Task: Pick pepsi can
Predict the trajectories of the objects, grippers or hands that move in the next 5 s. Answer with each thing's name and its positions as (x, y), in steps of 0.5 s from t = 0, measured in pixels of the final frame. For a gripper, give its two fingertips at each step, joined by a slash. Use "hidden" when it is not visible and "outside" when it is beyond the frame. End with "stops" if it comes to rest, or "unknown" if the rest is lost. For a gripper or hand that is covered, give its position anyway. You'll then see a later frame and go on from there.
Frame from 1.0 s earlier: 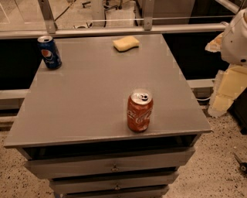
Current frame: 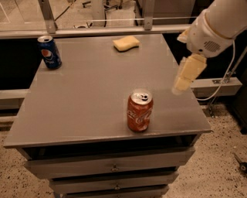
robot gripper with yellow fingers: (176, 92)/(178, 39) (146, 75)/(156, 28) (120, 64)/(136, 22) (114, 63)/(131, 23) (89, 64)/(106, 26) (62, 65)/(80, 30) (45, 68)/(63, 32) (39, 68)/(54, 34) (35, 64)/(48, 37) (38, 58)/(45, 43) (46, 54)/(53, 39)

